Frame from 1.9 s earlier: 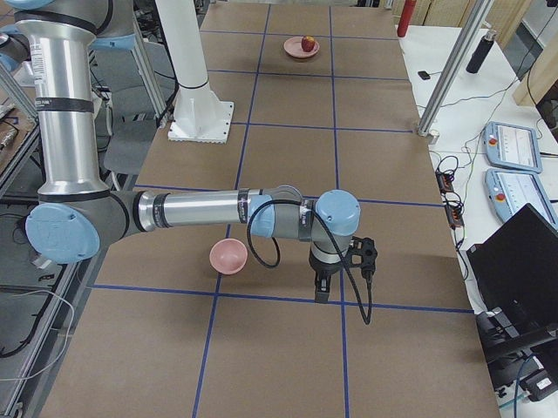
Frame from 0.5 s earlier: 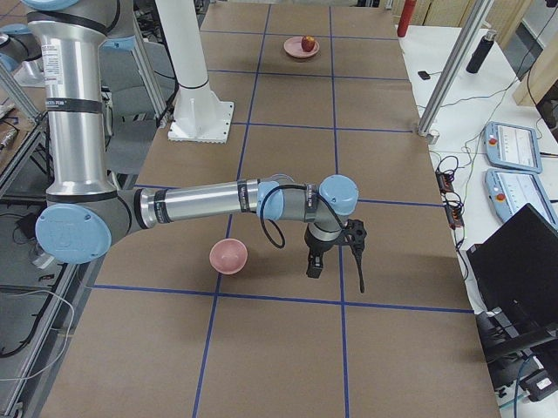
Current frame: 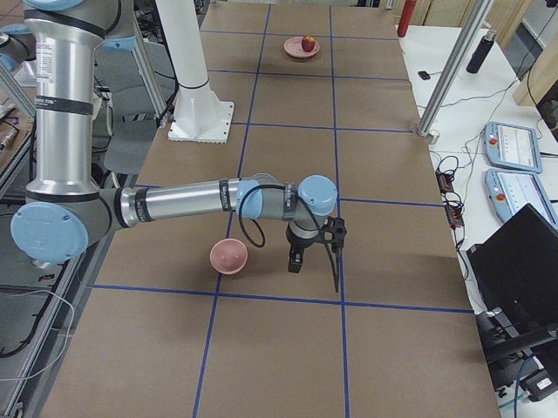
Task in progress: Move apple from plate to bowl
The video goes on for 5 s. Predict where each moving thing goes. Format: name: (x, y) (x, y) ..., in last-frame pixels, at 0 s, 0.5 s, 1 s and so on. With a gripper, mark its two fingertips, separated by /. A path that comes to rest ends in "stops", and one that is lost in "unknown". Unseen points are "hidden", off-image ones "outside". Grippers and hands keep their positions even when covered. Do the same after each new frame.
pink bowl: (228, 256) (228, 256) (228, 256) (228, 256) hidden hidden hidden (248, 219) hidden hidden (328, 116)
robot's right gripper: (291, 239)/(288, 268) (254, 248)/(254, 277) (243, 244)/(244, 272) (238, 249)/(240, 276) (239, 255)/(243, 282) (234, 263)/(236, 280) (231, 266)/(231, 267) (253, 236)/(253, 237) (309, 191)/(309, 192) (340, 139)/(340, 140) (334, 125)/(334, 125)

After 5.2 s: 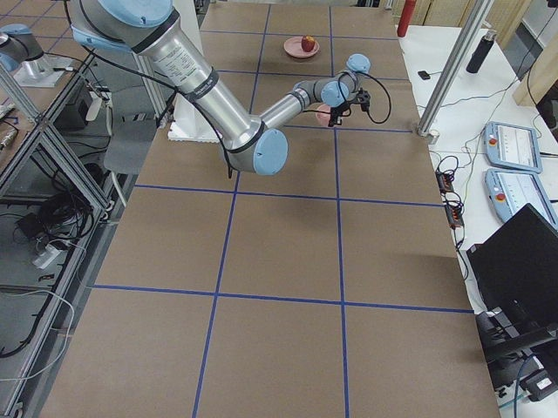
robot's left gripper: outside outside outside (325, 2)/(327, 6) (321, 20)/(322, 28) (315, 27)/(315, 35) (312, 30)/(312, 38) (309, 33)/(309, 42) (308, 36)/(307, 45) (307, 38)/(307, 46) (310, 34)/(309, 41)
robot's right gripper: (331, 125)/(331, 126) (324, 127)/(324, 127) (324, 124)/(325, 131) (340, 116)/(342, 133) (347, 121)/(347, 139) (346, 122)/(346, 141) (346, 122)/(346, 141) stops

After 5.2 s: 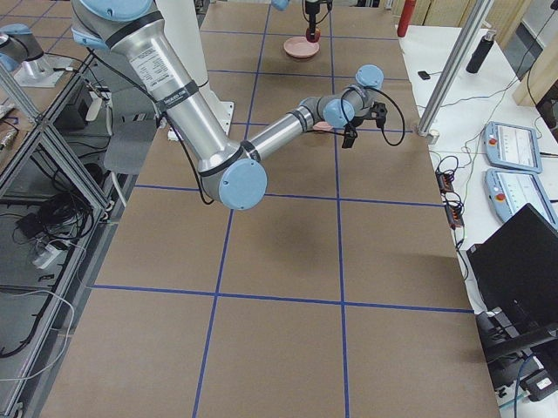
red-yellow apple: (313, 35) (323, 51) (328, 72) (327, 89) (325, 103) (323, 112) (323, 115) stops
robot's left gripper: (312, 30)/(312, 37) (323, 38)/(325, 45) (325, 68)/(329, 75) (328, 91)/(333, 98) (326, 103)/(331, 111) (318, 108)/(323, 116) (317, 110)/(322, 118) (319, 108)/(325, 118) (323, 103)/(328, 112) (332, 75)/(333, 84) (346, 39)/(346, 49)
robot's right gripper: (344, 127)/(344, 146) (351, 142)/(350, 163) (352, 160)/(354, 180) (351, 178)/(356, 199) (351, 183)/(357, 204) (347, 187)/(352, 208) (346, 185)/(351, 207) (345, 184)/(350, 206) (347, 185)/(352, 207) (346, 198)/(351, 221) (341, 217)/(345, 242)

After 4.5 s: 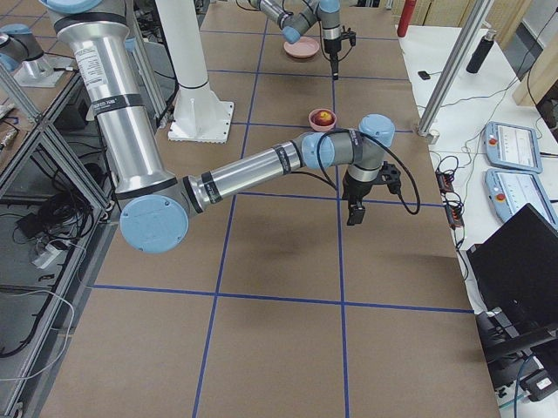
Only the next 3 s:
robot's left gripper: (333, 75)/(333, 83) (347, 39)/(346, 49) (341, 4)/(339, 15) outside/(332, 3) outside outside outside
robot's right gripper: (346, 198)/(351, 221) (341, 217)/(345, 243) (336, 238)/(337, 266) (318, 261)/(315, 292) (313, 265)/(310, 297) (312, 266)/(308, 297) (309, 266)/(304, 297)

